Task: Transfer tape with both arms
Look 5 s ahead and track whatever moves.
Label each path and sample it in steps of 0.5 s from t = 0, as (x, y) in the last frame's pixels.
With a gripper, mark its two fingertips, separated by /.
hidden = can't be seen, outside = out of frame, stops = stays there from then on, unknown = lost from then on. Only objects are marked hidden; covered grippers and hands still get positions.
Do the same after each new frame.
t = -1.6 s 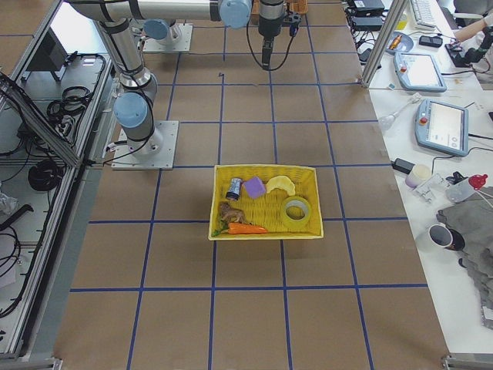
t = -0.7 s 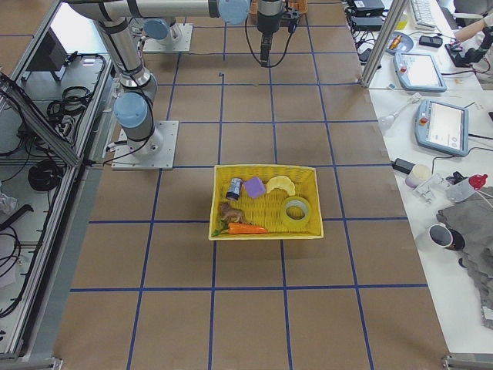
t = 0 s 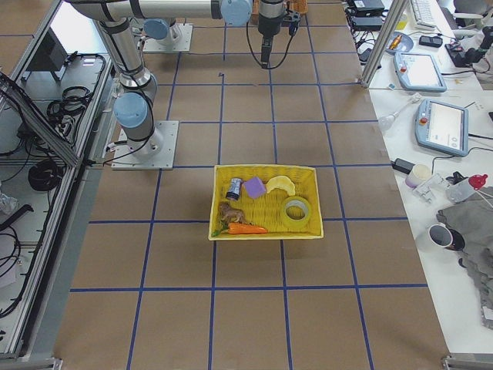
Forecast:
yellow tape roll: (296, 211) (296, 211) (296, 211) (296, 211) (296, 211) (296, 211) (296, 211) (296, 211) (296, 208) (296, 204) (292, 180)
robot's right gripper: (267, 53)/(264, 68) (267, 53)/(264, 69) (266, 53)/(263, 68) (265, 53)/(262, 68) (271, 64)/(270, 81) (287, 127)/(293, 147) (290, 180)/(300, 200) (281, 193)/(290, 213) (280, 198)/(286, 211) (285, 201)/(287, 206) (293, 157)/(295, 162)

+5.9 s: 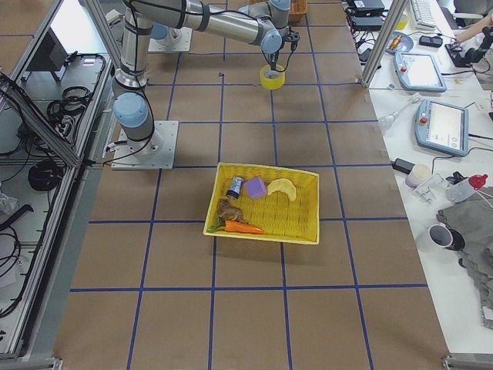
yellow tape roll: (272, 77) (259, 79) (254, 80) (254, 81) (254, 82) (254, 82) hidden hidden hidden hidden hidden
robot's left gripper: outside outside (255, 3)/(258, 12) (244, 39)/(254, 45) (245, 70)/(257, 76) (247, 78)/(255, 82) (264, 54)/(265, 56) (275, 8)/(275, 10) outside outside outside
robot's right gripper: (275, 67)/(274, 70) (258, 68)/(257, 71) (259, 64)/(258, 71) (278, 56)/(273, 70) (281, 68)/(277, 83) (272, 67)/(269, 83) (271, 67)/(268, 83) (271, 65)/(269, 82) (271, 61)/(269, 77) stops

